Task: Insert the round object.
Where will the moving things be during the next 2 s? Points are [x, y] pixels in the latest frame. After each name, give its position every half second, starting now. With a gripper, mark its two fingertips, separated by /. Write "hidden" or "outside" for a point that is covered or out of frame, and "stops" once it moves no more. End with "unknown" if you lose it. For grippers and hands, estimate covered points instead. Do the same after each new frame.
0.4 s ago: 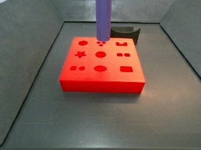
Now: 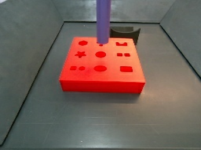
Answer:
purple cylindrical peg: [103, 20] [101, 24] [101, 27] [101, 30] [102, 39]
gripper: outside [108, 10]/[93, 10] [107, 16]/[93, 15] [107, 18]/[93, 17] [110, 28]/[97, 27]

